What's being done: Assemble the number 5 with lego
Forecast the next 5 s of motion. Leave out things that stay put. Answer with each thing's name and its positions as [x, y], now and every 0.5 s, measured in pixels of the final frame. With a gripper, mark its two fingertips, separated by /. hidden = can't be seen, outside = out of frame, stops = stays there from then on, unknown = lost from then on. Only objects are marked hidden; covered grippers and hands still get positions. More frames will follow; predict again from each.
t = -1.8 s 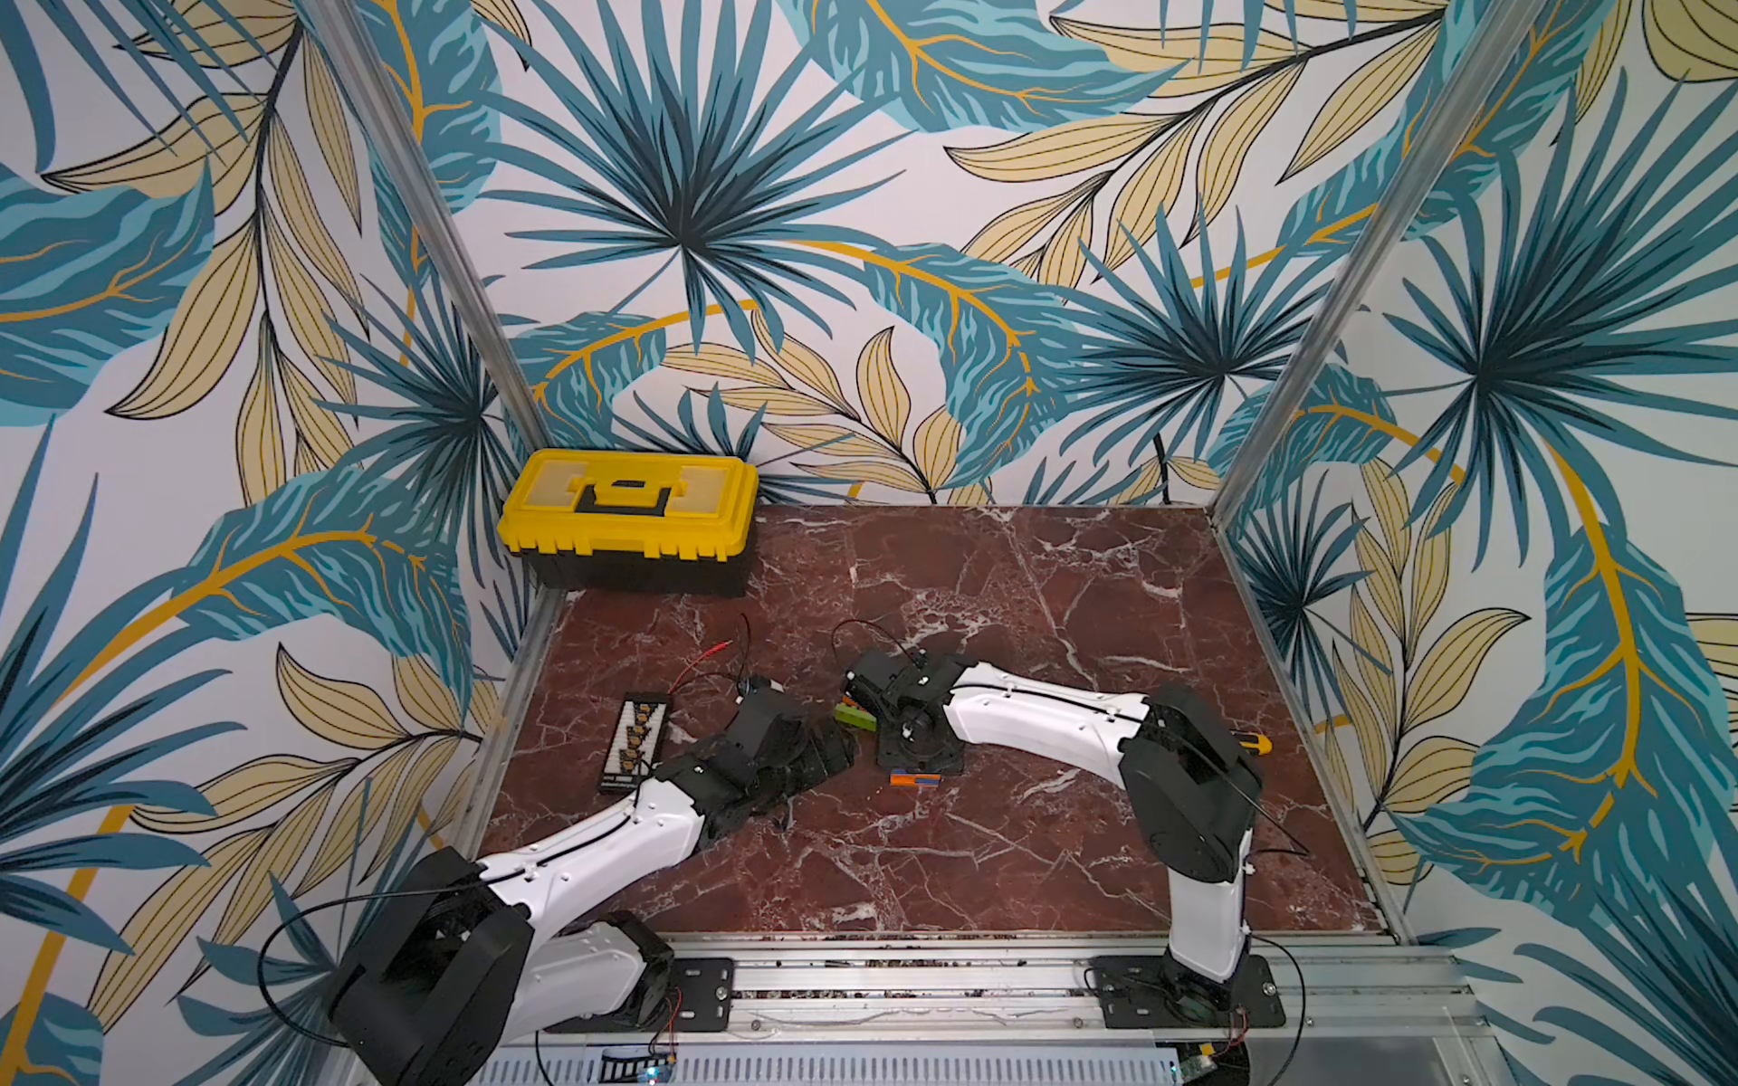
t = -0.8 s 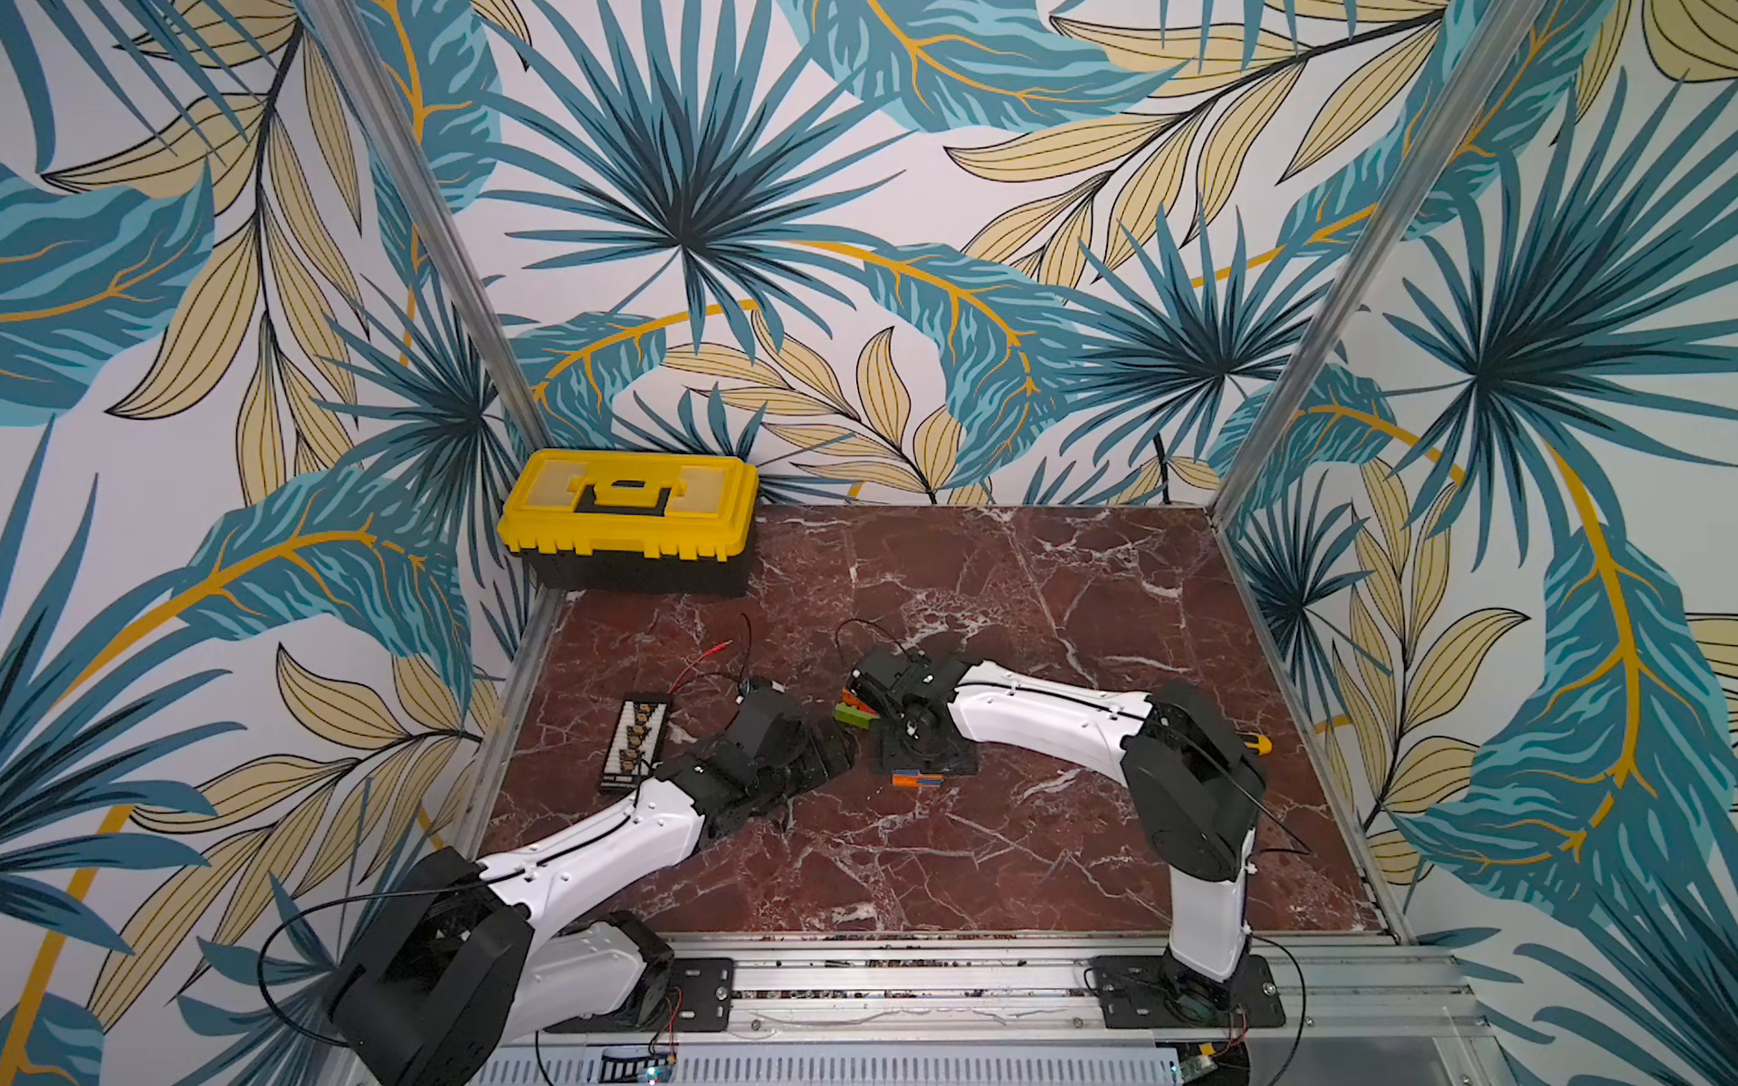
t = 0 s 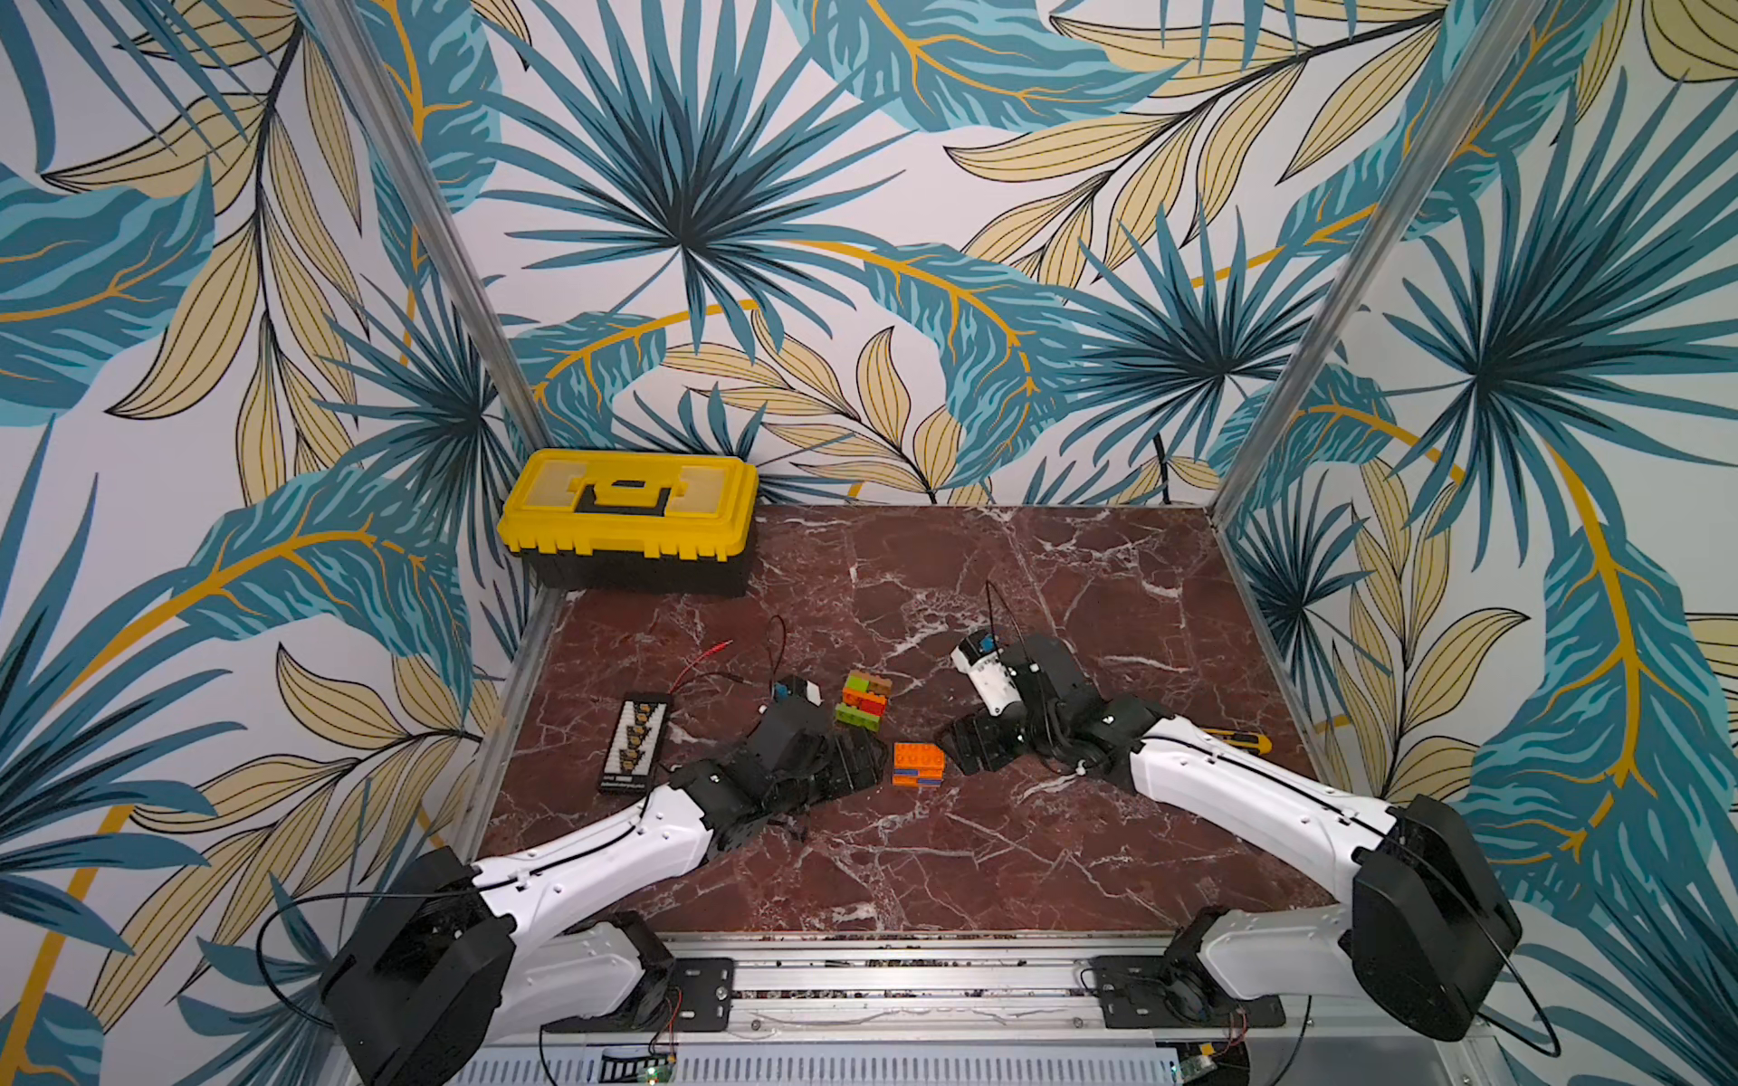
left gripper: [872, 741]/[880, 774] [879, 737]/[887, 769] [875, 734]/[883, 767] [872, 733]/[880, 765] [870, 732]/[878, 764] [869, 730]/[877, 763] [866, 730]/[874, 763] [866, 730]/[874, 763] [816, 710]/[836, 737] [698, 665]/[756, 669] [604, 681]/[696, 668]
right gripper: [961, 771]/[940, 738] [961, 788]/[930, 764] [960, 793]/[924, 776] [957, 794]/[919, 781] [947, 788]/[913, 775] [937, 782]/[907, 768] [929, 749]/[907, 733] [918, 752]/[894, 736] [999, 717]/[972, 689] [1093, 704]/[1079, 664] [1090, 699]/[1074, 660]

